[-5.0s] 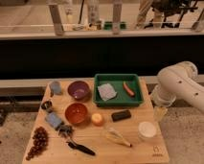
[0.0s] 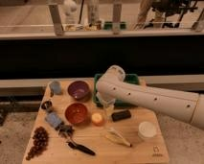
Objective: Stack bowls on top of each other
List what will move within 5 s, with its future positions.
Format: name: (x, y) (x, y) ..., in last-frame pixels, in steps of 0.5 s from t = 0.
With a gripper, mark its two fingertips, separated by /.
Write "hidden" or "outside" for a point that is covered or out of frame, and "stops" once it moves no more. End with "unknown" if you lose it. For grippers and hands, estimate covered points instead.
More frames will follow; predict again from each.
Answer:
robot's right gripper: (108, 113)/(96, 93) (105, 111)/(93, 93) (103, 110)/(91, 92) (102, 110)/(90, 93) (100, 110)/(88, 93) (98, 110)/(87, 93) (97, 109)/(86, 93) (96, 109)/(86, 92) (96, 109)/(85, 93) stops

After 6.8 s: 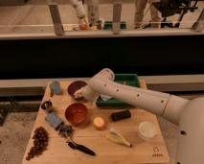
red bowl: (76, 114) (76, 114) (76, 112) (76, 111) (75, 110) (75, 109) (75, 108) (74, 106) (72, 103) (71, 101) (70, 98)
robot's right gripper: (91, 105)/(74, 93) (95, 106)/(75, 100) (98, 112)/(78, 106) (97, 113)/(77, 107) (94, 111)/(76, 107) (89, 111)/(82, 109) (85, 109)/(84, 108) (84, 107)/(83, 107) (84, 104)/(83, 104) (83, 101)/(82, 101) (82, 99)/(80, 98)

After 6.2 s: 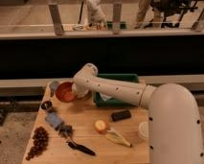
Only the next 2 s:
robot's right gripper: (77, 94)/(76, 94) (77, 94)/(73, 93) (78, 94)/(71, 92) (77, 92)/(76, 92) (80, 93)/(75, 91)

